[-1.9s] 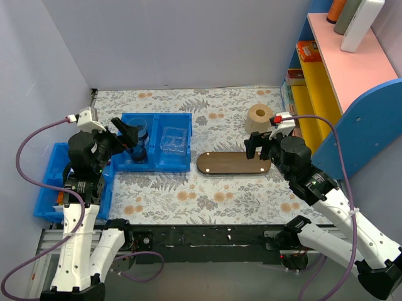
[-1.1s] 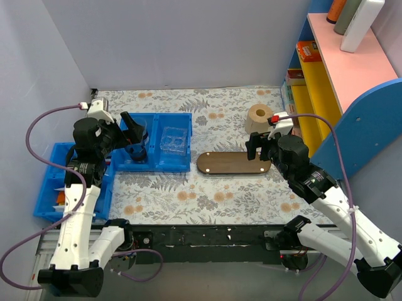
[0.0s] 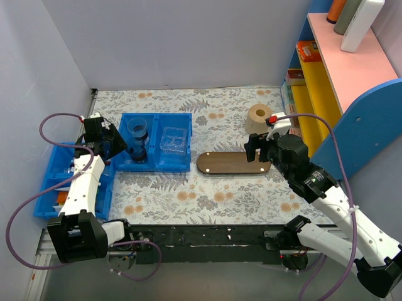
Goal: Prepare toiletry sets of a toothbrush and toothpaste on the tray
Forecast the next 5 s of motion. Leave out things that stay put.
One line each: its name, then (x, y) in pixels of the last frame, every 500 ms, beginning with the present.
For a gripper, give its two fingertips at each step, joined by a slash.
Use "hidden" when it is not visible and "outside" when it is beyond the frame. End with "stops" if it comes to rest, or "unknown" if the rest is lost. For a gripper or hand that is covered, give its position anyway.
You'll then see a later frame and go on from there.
dark tinted glass cup: (137, 150) (137, 150) (137, 150) (136, 151) (133, 147) (143, 131) (171, 123) (213, 134) (216, 137) (216, 138) (215, 140)
robot's left gripper: (115, 151)/(124, 146) (120, 151)/(127, 147) (124, 152)/(127, 150) (126, 151)/(127, 151) (124, 149)/(125, 148) (116, 134)/(118, 133) (162, 119)/(163, 119) (206, 127)/(208, 127) (207, 131)/(208, 131) (207, 132)/(208, 133) (207, 134)/(209, 135)
robot's right gripper: (245, 144)/(265, 139) (243, 145)/(262, 140) (243, 145)/(263, 140) (243, 145)/(262, 140) (242, 146)/(261, 140) (240, 143)/(258, 137) (228, 133)/(244, 126) (222, 129)/(238, 124) (226, 129)/(237, 126) (222, 128)/(230, 127) (223, 132)/(226, 132)

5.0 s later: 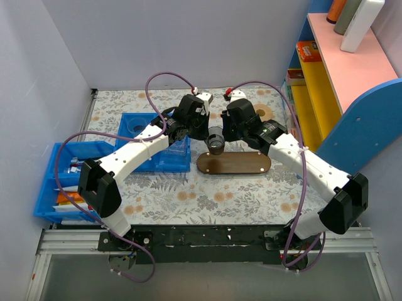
dark tinted glass cup: (215, 140) (216, 141) (220, 150) (216, 154) (211, 156) stops
robot's left gripper: (207, 134)/(209, 135) (209, 135)/(210, 135) (200, 124)/(220, 130) (184, 119)/(206, 126) (179, 117)/(200, 122) stops
robot's right gripper: (224, 132)/(226, 132) (225, 134)/(225, 134) (229, 143)/(229, 143) (225, 147)/(225, 147) (219, 148)/(219, 148) (216, 148)/(216, 148) (215, 148)/(215, 148) (212, 147)/(216, 145) (209, 147)/(218, 144) (211, 144)/(220, 141) (214, 145)/(220, 143)

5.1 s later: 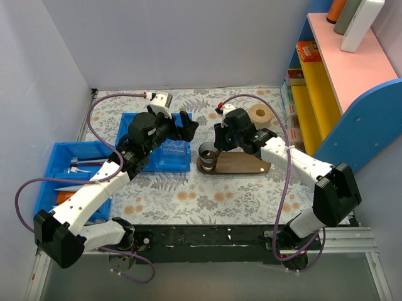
clear square toothbrush holder: (174, 140) (174, 140) (174, 140) (174, 140) (174, 140) (174, 140) (174, 140) (174, 140) (174, 140) (173, 138) (172, 132)
robot's left gripper: (176, 118)/(198, 123) (174, 117)/(196, 121) (146, 123)/(168, 121) (163, 143)/(183, 143) (165, 140)/(179, 141) (170, 140)/(179, 140) (169, 141)/(176, 142) (170, 142)/(175, 142) (172, 142)/(174, 142) (171, 141)/(174, 141) (168, 133)/(171, 132)
robot's right gripper: (215, 145)/(219, 143) (215, 146)/(219, 144) (212, 144)/(221, 141) (223, 131)/(233, 127) (232, 132)/(243, 129) (233, 133)/(244, 130) (234, 134)/(245, 131) (234, 137)/(245, 134) (234, 137)/(245, 134) (235, 139)/(246, 136) (237, 139)/(248, 136)

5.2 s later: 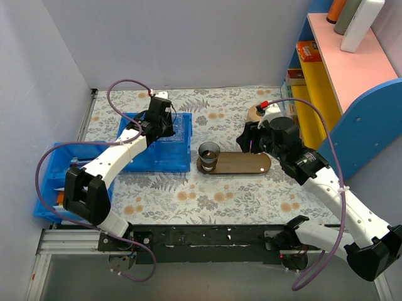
clear square toothbrush holder: (171, 129) (181, 113) (218, 106) (227, 117) (230, 120) (231, 120) (233, 120) (242, 120) (244, 133) (241, 151) (241, 157)
robot's left gripper: (168, 130)/(170, 130) (172, 114)/(175, 114) (210, 110)/(213, 110) (219, 121)/(222, 121) (220, 123)/(223, 123) (222, 124)/(224, 124) (222, 125)/(224, 125) (212, 121)/(235, 126) (206, 119)/(228, 125) (200, 120)/(222, 126) (199, 120)/(221, 126)
robot's right gripper: (237, 139)/(249, 136) (236, 140)/(247, 137) (236, 125)/(245, 123) (236, 122)/(242, 121) (234, 128)/(239, 128) (230, 127)/(233, 127) (231, 128)/(231, 128) (242, 125)/(242, 125) (251, 140)/(251, 140) (247, 160)/(247, 160) (245, 161)/(245, 161)

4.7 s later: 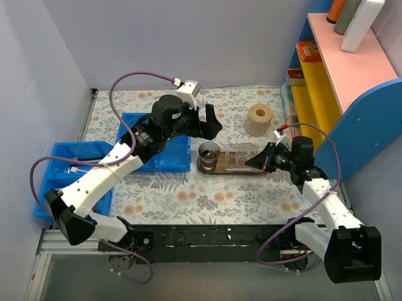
robot's left gripper: (200, 120)/(222, 126) (198, 121)/(221, 127) (198, 121)/(220, 127) (198, 123)/(220, 129) (196, 124)/(219, 130) (189, 121)/(212, 127) (173, 119)/(195, 121) stops
robot's right gripper: (246, 162)/(246, 162) (245, 161)/(245, 161) (245, 161)/(246, 161) (248, 161)/(252, 162) (251, 157)/(260, 159) (255, 149)/(267, 151) (244, 152)/(253, 152) (242, 156)/(250, 156) (242, 156)/(245, 156) (240, 155)/(240, 155) (232, 156)/(233, 156)

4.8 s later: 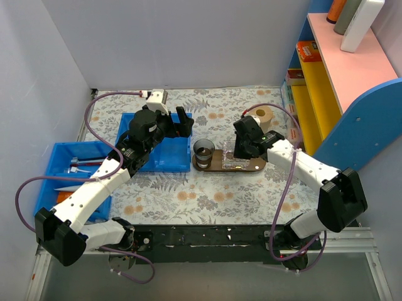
clear square toothbrush holder: (236, 155) (233, 155) (230, 155) stops
robot's left gripper: (171, 118)/(193, 119) (172, 118)/(194, 120) (172, 118)/(194, 120) (172, 118)/(194, 120) (172, 118)/(194, 120) (172, 119)/(194, 121) (164, 117)/(186, 118) (126, 132)/(146, 123) (124, 137)/(134, 129) (129, 134)/(133, 131) (131, 133)/(132, 132)
robot's right gripper: (236, 155)/(236, 155) (231, 155)/(231, 155) (230, 156)/(231, 156) (228, 156)/(228, 156) (225, 154)/(230, 155) (224, 154)/(233, 155) (227, 143)/(236, 144) (245, 130)/(254, 131) (242, 139)/(250, 140) (241, 142)/(248, 143) (239, 144)/(247, 145)

